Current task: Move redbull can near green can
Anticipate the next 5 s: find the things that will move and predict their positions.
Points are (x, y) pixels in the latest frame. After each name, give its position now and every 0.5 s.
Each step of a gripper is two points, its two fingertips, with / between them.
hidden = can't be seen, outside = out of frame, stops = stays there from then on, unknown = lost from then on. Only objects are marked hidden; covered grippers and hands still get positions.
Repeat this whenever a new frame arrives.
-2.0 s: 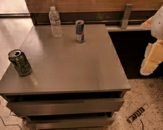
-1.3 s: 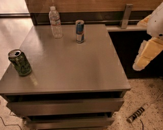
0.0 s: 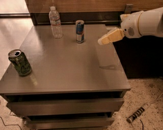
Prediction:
robot gripper with yellow fingers: (100, 42)/(121, 17) (97, 40)/(118, 16) (93, 38)/(113, 16) (88, 36)/(107, 17) (84, 34)/(101, 19) (81, 35)/(97, 20) (77, 35)/(93, 22) (76, 35)/(90, 22) (75, 33)/(87, 24) (75, 31)/(83, 25) (75, 30)/(82, 25)

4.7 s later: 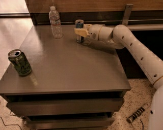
blue and silver Red Bull can: (80, 31) (79, 30) (79, 30) (78, 28) (77, 27) (68, 35) (59, 43) (52, 49) (46, 54) (43, 56) (40, 58)
robot gripper with yellow fingers: (75, 30)/(82, 25) (75, 30)/(82, 24) (75, 29)/(81, 23) (73, 28)/(80, 22) (72, 26)/(79, 20) (62, 35)/(69, 28) (53, 43)/(60, 35) (45, 50)/(53, 41) (40, 56)/(46, 45) (37, 58)/(43, 47) (34, 60)/(41, 49)

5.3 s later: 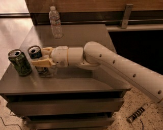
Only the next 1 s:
robot gripper with yellow fingers: (32, 62)/(39, 50) (31, 63)/(38, 50) (28, 66)/(38, 48)

